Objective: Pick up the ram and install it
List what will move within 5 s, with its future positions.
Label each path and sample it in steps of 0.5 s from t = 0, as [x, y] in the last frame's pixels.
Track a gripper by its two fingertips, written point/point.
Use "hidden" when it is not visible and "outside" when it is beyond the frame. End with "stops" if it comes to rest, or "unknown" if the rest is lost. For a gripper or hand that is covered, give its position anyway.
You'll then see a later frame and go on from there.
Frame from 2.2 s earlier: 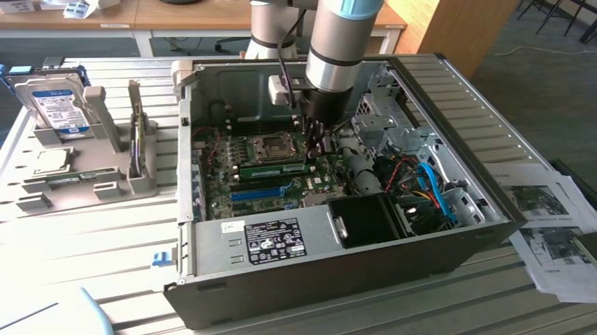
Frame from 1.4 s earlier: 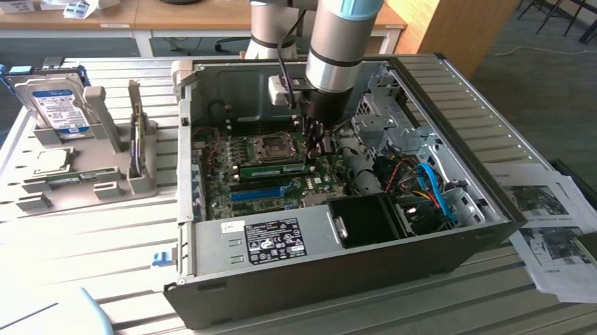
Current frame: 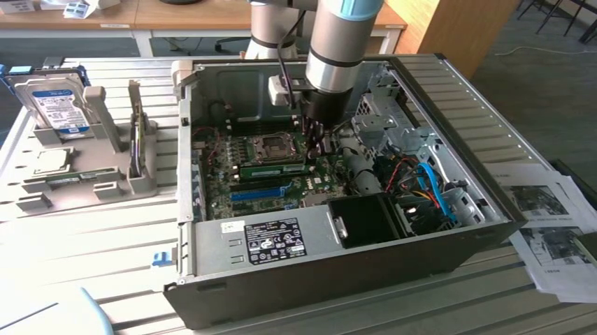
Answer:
black robot gripper: [304, 166]/[303, 163] [304, 164]/[303, 162] [305, 163]/[304, 160] [305, 162]/[304, 159] [305, 161]/[304, 158] [305, 160]/[304, 157] [306, 160]/[305, 157] [304, 159]/[303, 156] [298, 160]/[297, 157] [290, 161]/[289, 158] [281, 161]/[280, 158]

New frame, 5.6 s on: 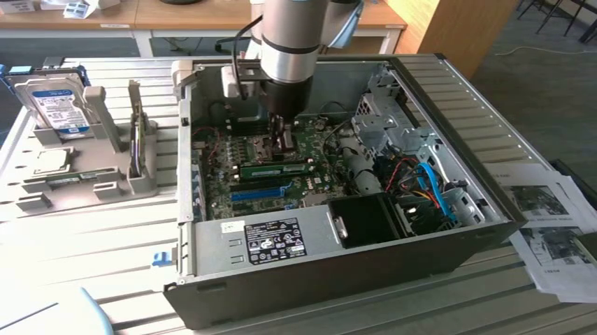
black robot gripper: [271, 162]/[271, 159] [265, 162]/[264, 160] [258, 163]/[257, 160] [254, 163]/[254, 160] stops

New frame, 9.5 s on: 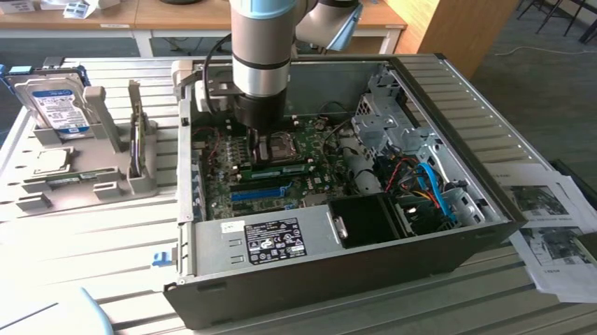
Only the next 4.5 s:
black robot gripper: [253, 169]/[253, 167] [253, 166]/[253, 164] [253, 163]/[253, 161] [253, 160]/[253, 158] [252, 156]/[252, 154] [252, 152]/[252, 149] [251, 147]/[251, 144] [251, 142]/[251, 140] [251, 138]/[251, 136] [251, 136]/[251, 133]

